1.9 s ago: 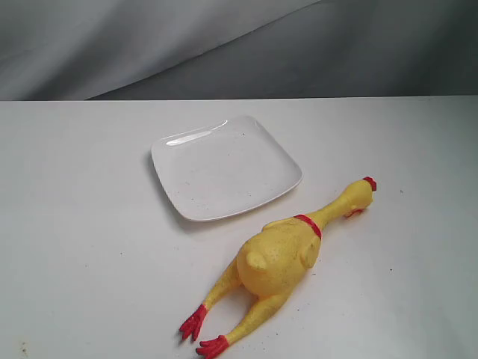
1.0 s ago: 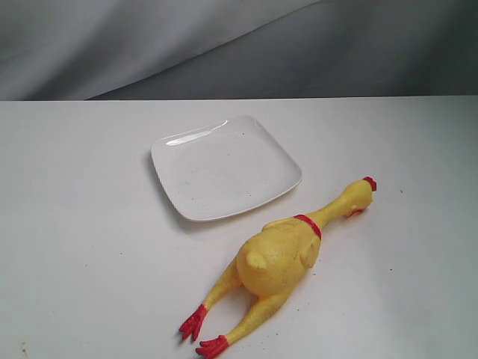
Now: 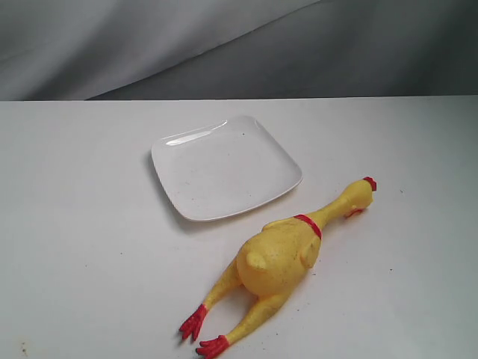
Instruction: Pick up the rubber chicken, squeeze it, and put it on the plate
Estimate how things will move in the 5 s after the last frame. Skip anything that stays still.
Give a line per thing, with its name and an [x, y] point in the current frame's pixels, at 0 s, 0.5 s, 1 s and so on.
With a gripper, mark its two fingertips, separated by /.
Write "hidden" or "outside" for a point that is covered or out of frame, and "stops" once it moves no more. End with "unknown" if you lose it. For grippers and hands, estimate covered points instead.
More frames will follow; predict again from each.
yellow rubber chicken: [278, 260] [278, 260] [278, 260] [278, 260] [275, 257] [259, 236] [230, 195] [211, 193] [216, 193] [225, 172] [219, 164]
robot's left gripper: outside outside outside outside outside outside outside outside outside [12, 140]/[59, 256] [141, 171]/[134, 239]
robot's right gripper: outside outside outside [359, 180]/[358, 144] [330, 232]/[318, 198] [337, 187]/[336, 181] [355, 165]/[356, 158] [319, 203]/[321, 195] [308, 216]/[310, 210] [303, 205]/[306, 200] [282, 209]/[286, 205]

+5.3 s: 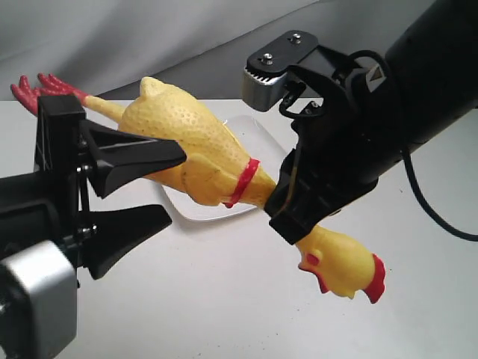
yellow rubber chicken: [212, 166] [212, 171] [211, 176] [205, 186] [200, 198] [206, 206] [207, 211] [218, 201] [220, 191] [216, 198] [214, 200]
robot's left gripper: [181, 151]/[169, 215] [199, 149]/[182, 203] [185, 146]/[181, 176] [180, 143]/[175, 183] [178, 125]/[174, 196] [189, 156]/[181, 217] [177, 176]/[166, 232] [196, 164]/[190, 235] [199, 170]/[188, 230] [191, 172]/[184, 216] [185, 181]/[179, 211]
robot's right gripper: [274, 212]/[277, 208] [267, 233]/[270, 228] [253, 235]/[256, 230] [249, 234]/[252, 229] [254, 246]/[257, 242] [272, 242]/[275, 238] [267, 238]/[270, 234] [276, 217]/[279, 213] [259, 229]/[262, 225] [259, 232]/[262, 228] [255, 229]/[258, 225]

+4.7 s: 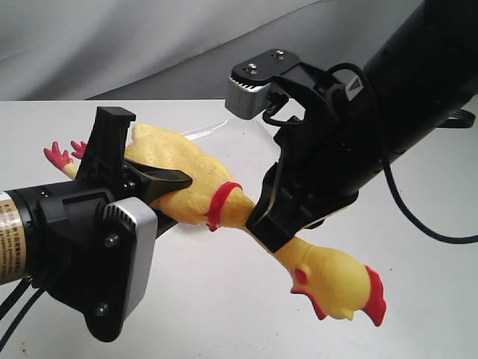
yellow rubber chicken: [214, 200] [214, 200] [212, 205] [213, 203] [214, 202] [217, 168] [232, 123] [229, 129] [221, 147] [220, 151] [220, 151]
robot's left gripper: [186, 179]/[179, 212] [185, 171]/[176, 221] [184, 178]/[180, 215] [185, 166]/[179, 226] [184, 180]/[183, 213] [186, 137]/[196, 213] outside [14, 8]/[15, 9] [19, 34]/[20, 35] stops
robot's right gripper: [256, 229]/[259, 225] [255, 229]/[259, 225] [257, 231]/[260, 227] [256, 231]/[259, 227] [255, 228]/[258, 224] [263, 206]/[266, 202] [271, 147]/[274, 145] [255, 166]/[259, 161] [284, 104]/[288, 100] outside outside

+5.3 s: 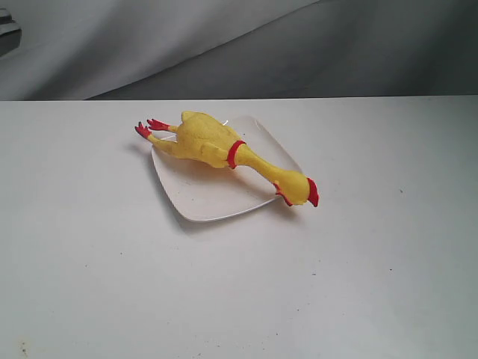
robot's left gripper: [19, 34]/[20, 35] [19, 34]/[20, 35] [19, 34]/[20, 35] [19, 34]/[20, 35] [19, 34]/[20, 35] [19, 34]/[20, 35] outside outside outside outside outside

